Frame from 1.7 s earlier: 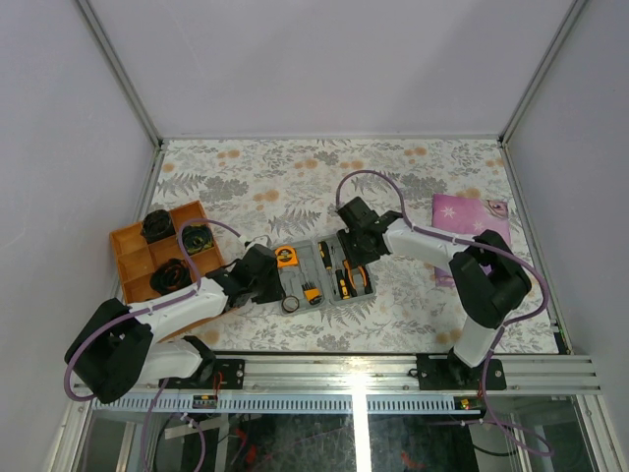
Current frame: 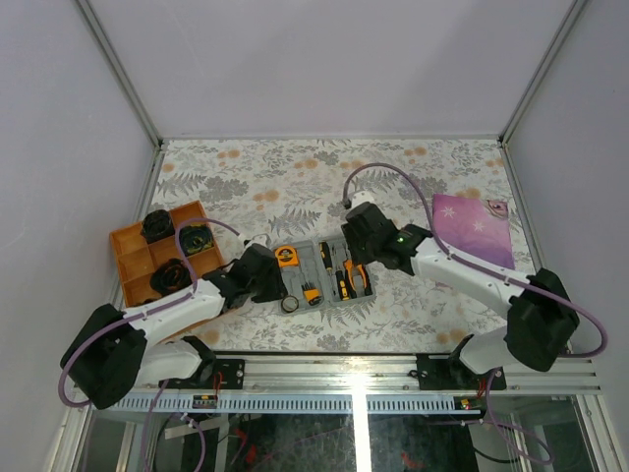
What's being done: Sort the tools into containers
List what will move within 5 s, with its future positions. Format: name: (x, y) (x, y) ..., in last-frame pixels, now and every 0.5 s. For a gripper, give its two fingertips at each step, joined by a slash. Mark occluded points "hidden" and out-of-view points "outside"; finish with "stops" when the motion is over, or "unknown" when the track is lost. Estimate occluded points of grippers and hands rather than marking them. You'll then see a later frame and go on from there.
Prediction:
robot's left gripper: (276, 292)/(285, 290) (259, 284)/(274, 279) (262, 280)/(271, 276) (269, 278)/(271, 276) (274, 276)/(275, 275) (277, 275)/(278, 275) (282, 274)/(283, 274) (283, 274)/(284, 274) (284, 275)/(285, 275) (288, 277)/(289, 277) (296, 269)/(297, 269)
robot's right gripper: (355, 253)/(368, 247) (369, 268)/(384, 264) (367, 268)/(380, 265) (373, 268)/(385, 267) (382, 264)/(383, 264) (374, 269)/(374, 269) (377, 267)/(377, 267) (376, 260)/(376, 260) (369, 251)/(369, 251) (358, 249)/(358, 249) (344, 253)/(344, 253)

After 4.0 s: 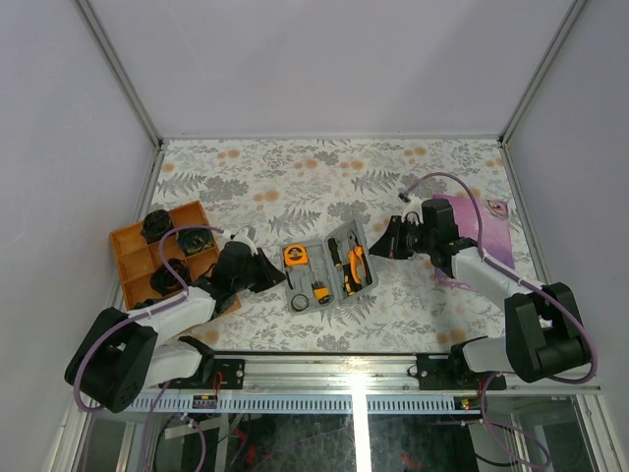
grey tool case: (329, 267) (327, 269) (325, 271) (322, 277) (319, 282) (316, 285) (315, 285) stops
robot's left gripper: (284, 276)/(285, 275) (288, 277)/(289, 277) (296, 269)/(297, 269) (297, 273)/(298, 273) (290, 286)/(292, 285) (276, 283)/(287, 278) (278, 286)/(296, 279) (288, 282)/(294, 280) (289, 281)/(295, 279) (287, 279)/(294, 276) (266, 292)/(277, 286)
robot's right gripper: (369, 251)/(369, 251) (357, 249)/(357, 249) (343, 253)/(343, 253) (331, 262)/(331, 262) (330, 264)/(341, 263) (322, 271)/(342, 268) (313, 278)/(336, 273) (310, 277)/(333, 271) (311, 276)/(335, 269) (313, 273)/(337, 265) (317, 272)/(341, 264)

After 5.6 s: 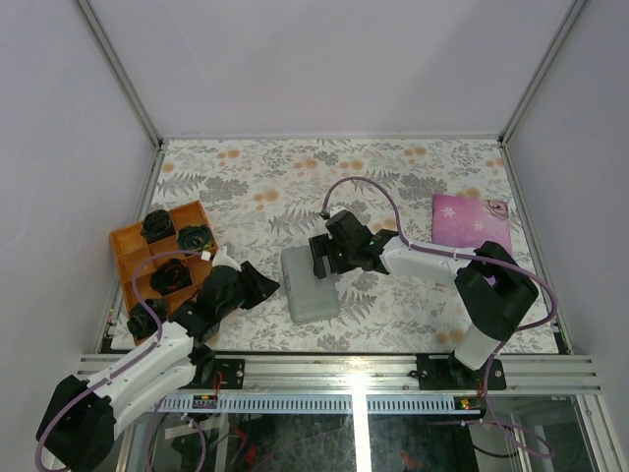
grey tool case: (311, 284) (311, 284) (312, 284) (313, 281) (313, 280) (316, 281) (321, 284) (327, 289) (332, 293) (337, 293) (342, 293)
orange-handled pliers: hidden hidden hidden hidden hidden (314, 294) (313, 295) (314, 298) (317, 300) (323, 300) (330, 302)
robot's left gripper: (268, 288)/(277, 283) (274, 291)/(282, 287) (284, 285)/(285, 285) (289, 273)/(290, 273) (295, 268)/(296, 267) (298, 266)/(298, 266) (290, 268)/(290, 268) (278, 285)/(279, 285) (278, 294)/(278, 294) (288, 298)/(288, 298) (292, 301)/(293, 300)
robot's right gripper: (317, 272)/(342, 264) (317, 272)/(342, 264) (322, 274)/(347, 266) (341, 270)/(371, 261) (347, 266)/(378, 262) (350, 273)/(380, 273) (358, 277)/(388, 278) (390, 277)/(423, 277) (370, 280)/(397, 278) (345, 292)/(360, 291) (336, 306)/(346, 305)

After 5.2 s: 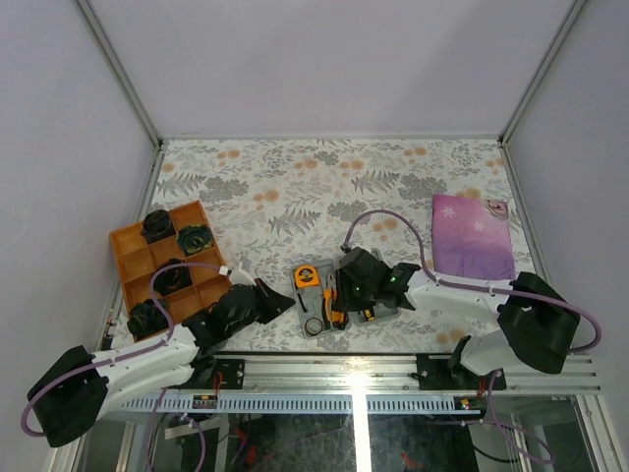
orange-handled pliers: (333, 302) (333, 301) (347, 289) (358, 289) (369, 292) stops
robot's right gripper: (335, 308)/(345, 306) (337, 310)/(342, 309) (349, 292)/(353, 291) (383, 286)/(387, 286) (384, 297)/(388, 296) (382, 292)/(389, 290) (384, 287)/(387, 286) (381, 286)/(382, 286) (379, 289)/(379, 289) (380, 285)/(384, 284) (375, 284)/(379, 283)

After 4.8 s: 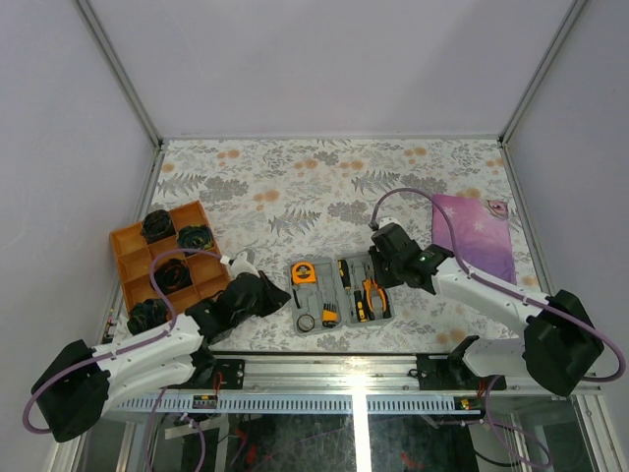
grey tool case: (341, 292) (341, 292) (342, 292) (344, 292) (343, 290) (341, 286) (339, 282) stops
orange-handled pliers: (374, 290) (374, 290) (375, 290) (376, 290) (375, 289) (373, 283) (368, 274) (364, 271) stops
robot's left gripper: (287, 295)/(288, 294) (288, 295)/(289, 295) (290, 296)/(291, 295) (293, 294)/(294, 293) (294, 292)/(295, 291) (293, 290)/(294, 290) (294, 289)/(295, 289) (296, 289)/(297, 289) stops
robot's right gripper: (376, 280)/(380, 279) (388, 279)/(396, 279) (392, 286)/(393, 286) (388, 286)/(388, 286) (387, 282)/(387, 282) (385, 279)/(385, 279) (379, 264)/(379, 264) (376, 259)/(376, 259) (376, 257)/(376, 257) (377, 254)/(377, 254) (376, 249)/(376, 249)

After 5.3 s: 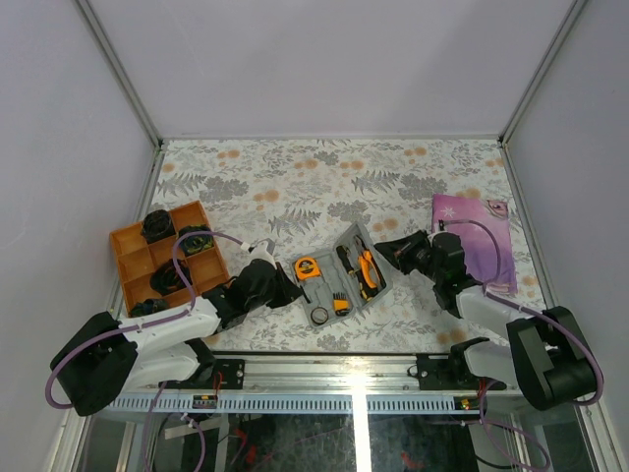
grey tool case: (341, 278) (340, 277) (342, 275) (343, 277) (343, 280) (343, 284) (340, 288) (336, 293) stops
robot's left gripper: (301, 291)/(302, 291) (300, 292)/(301, 292) (313, 276)/(314, 275) (322, 268)/(323, 268) (323, 271)/(324, 271) (316, 284)/(317, 284) (308, 293)/(309, 293) (304, 292)/(314, 289) stops
robot's right gripper: (375, 245)/(375, 245) (372, 244)/(372, 244) (368, 250)/(368, 250) (363, 253)/(363, 253) (355, 265)/(355, 265) (348, 266)/(349, 267) (348, 273)/(366, 276) (340, 285)/(357, 287) (338, 291)/(354, 293) stops

